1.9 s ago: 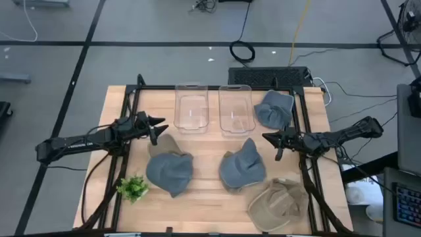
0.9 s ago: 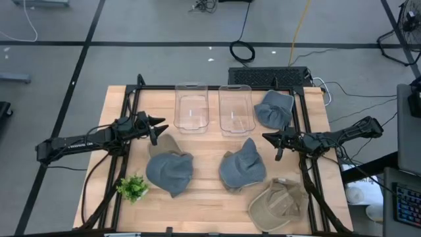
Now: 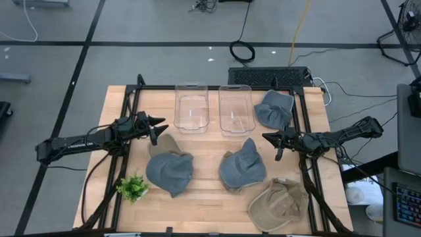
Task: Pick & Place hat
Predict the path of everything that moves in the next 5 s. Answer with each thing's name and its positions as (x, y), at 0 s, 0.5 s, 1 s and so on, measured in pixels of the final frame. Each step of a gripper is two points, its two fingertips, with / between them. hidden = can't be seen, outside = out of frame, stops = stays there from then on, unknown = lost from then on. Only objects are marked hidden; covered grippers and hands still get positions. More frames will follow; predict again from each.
robot's right gripper: (262, 137)/(262, 137) (262, 137)/(262, 137) (263, 136)/(264, 130) (269, 131)/(271, 120) (275, 133)/(274, 120) (278, 130)/(278, 116) (270, 116)/(273, 102) (260, 108)/(267, 95) (249, 115)/(257, 100) (263, 108)/(271, 94) (275, 105)/(282, 92)

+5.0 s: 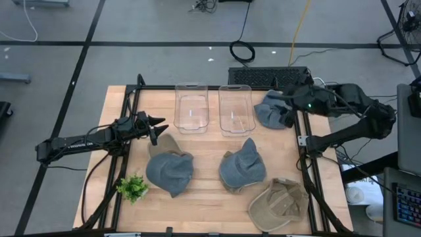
blue-gray baseball cap: (274, 110) (274, 110) (274, 110) (274, 110) (274, 110) (274, 110) (273, 110) (273, 111) (276, 110) (281, 107) (284, 105)
robot's right gripper: (275, 105)/(282, 92) (281, 109)/(286, 96) (280, 104)/(284, 92) (280, 110)/(284, 98) (276, 116)/(280, 105) (275, 126)/(278, 116) (274, 131)/(276, 121) (272, 132)/(273, 125) (272, 127)/(272, 127) (286, 116)/(286, 116) (293, 108)/(293, 108)

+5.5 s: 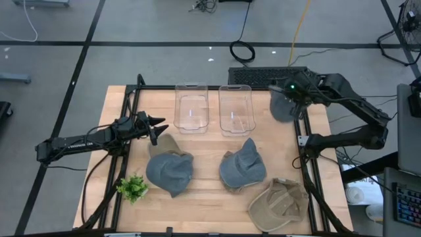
blue-gray baseball cap: (286, 103) (284, 92) (270, 81) (249, 76) (240, 80) (235, 87) (234, 93) (234, 96) stops
robot's right gripper: (298, 96)/(298, 96) (300, 80)/(300, 80) (287, 69)/(287, 69) (262, 66)/(262, 66) (249, 69)/(249, 69) (243, 79)/(243, 79) (240, 87)/(240, 87) (237, 89)/(237, 87) (238, 88)/(239, 80) (243, 80)/(248, 70) (259, 70)/(267, 62)

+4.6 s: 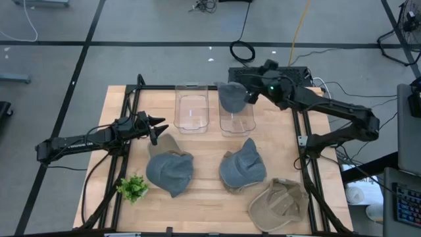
robot's right gripper: (246, 77)/(251, 68) (260, 70)/(269, 63) (248, 90)/(257, 80) (237, 127)/(242, 113) (228, 157)/(230, 142) (215, 175)/(217, 161) (192, 188)/(197, 179) (186, 189)/(192, 182) (211, 169)/(219, 163) (232, 162)/(240, 157) (251, 158)/(258, 154)

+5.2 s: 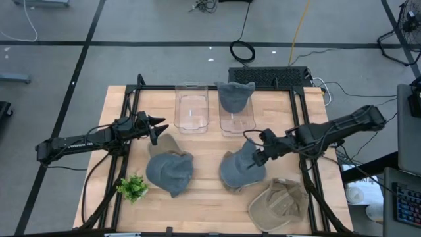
blue-gray baseball cap: (243, 166) (243, 166) (243, 166) (243, 166) (242, 166) (241, 167) (242, 165) (250, 156) (248, 145) (245, 133) (247, 135)
robot's right gripper: (253, 158)/(260, 155) (257, 155)/(263, 152) (258, 156)/(263, 152) (255, 158)/(258, 154) (255, 160)/(256, 156) (255, 157)/(255, 157) (253, 154)/(253, 154) (258, 151)/(258, 151) (258, 141)/(258, 141) (251, 128)/(251, 128) (255, 126)/(255, 126)

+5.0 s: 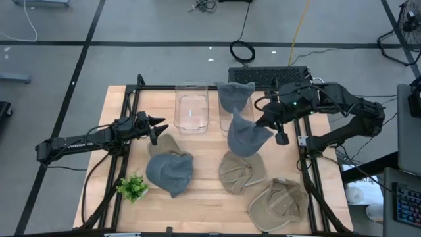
blue-gray baseball cap: (247, 135) (240, 118) (238, 103) (236, 101) stops
robot's right gripper: (255, 126)/(255, 126) (250, 112)/(250, 112) (246, 95)/(246, 95) (241, 90)/(241, 90) (238, 93)/(238, 93) (238, 92)/(238, 92) (238, 93)/(238, 92) (242, 97)/(240, 88) (245, 94)/(245, 80) (243, 96)/(247, 80) (236, 110)/(242, 94)

